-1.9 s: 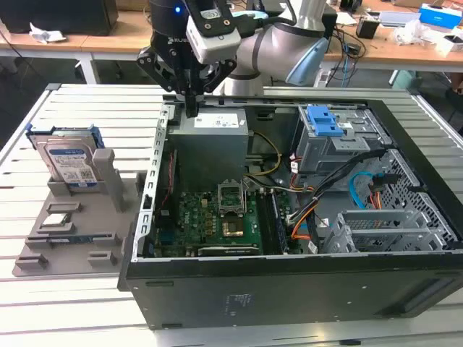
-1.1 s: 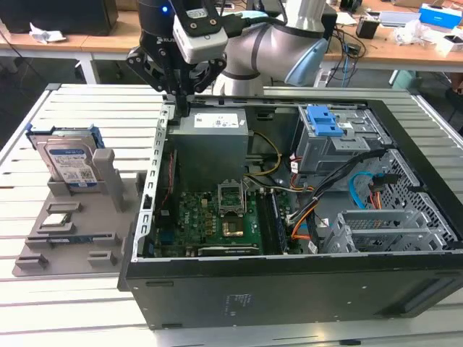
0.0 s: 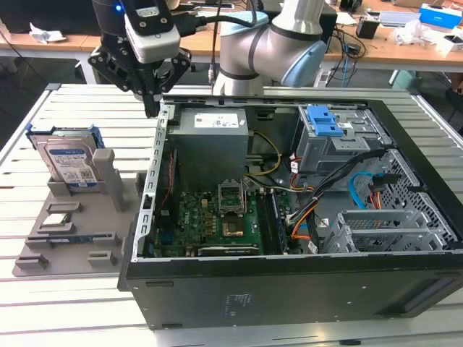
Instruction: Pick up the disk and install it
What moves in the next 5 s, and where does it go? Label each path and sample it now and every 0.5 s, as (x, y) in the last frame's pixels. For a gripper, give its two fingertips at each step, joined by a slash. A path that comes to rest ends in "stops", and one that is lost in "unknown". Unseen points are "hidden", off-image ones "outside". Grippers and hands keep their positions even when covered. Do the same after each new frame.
black two-finger gripper: (149, 117)/(156, 116) (139, 117)/(146, 116) (130, 117)/(136, 116) (121, 117)/(128, 116) (113, 117)/(119, 116) (102, 117)/(108, 116) (90, 117)/(96, 116) (77, 117)/(84, 116) (65, 117)/(72, 116) (57, 117)/(63, 116) (48, 117)/(55, 116)

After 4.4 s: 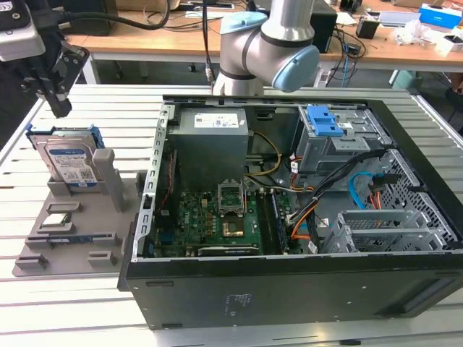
black two-finger gripper: (59, 117)/(65, 116) (50, 117)/(56, 116) (40, 117)/(46, 116) (29, 117)/(35, 116) (22, 117)/(28, 116) (13, 117)/(19, 116) (7, 117)/(14, 116) outside outside outside outside

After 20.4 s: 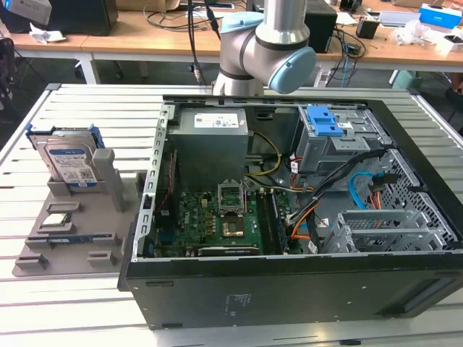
black two-finger gripper: (14, 123)/(16, 120) (14, 123)/(16, 120) (14, 123)/(16, 120) (14, 123)/(15, 120) (14, 123)/(16, 120) (14, 123)/(16, 120) (14, 123)/(17, 120) (14, 123)/(17, 120) (13, 124)/(18, 119) (11, 127)/(19, 116) (7, 135)/(23, 109)

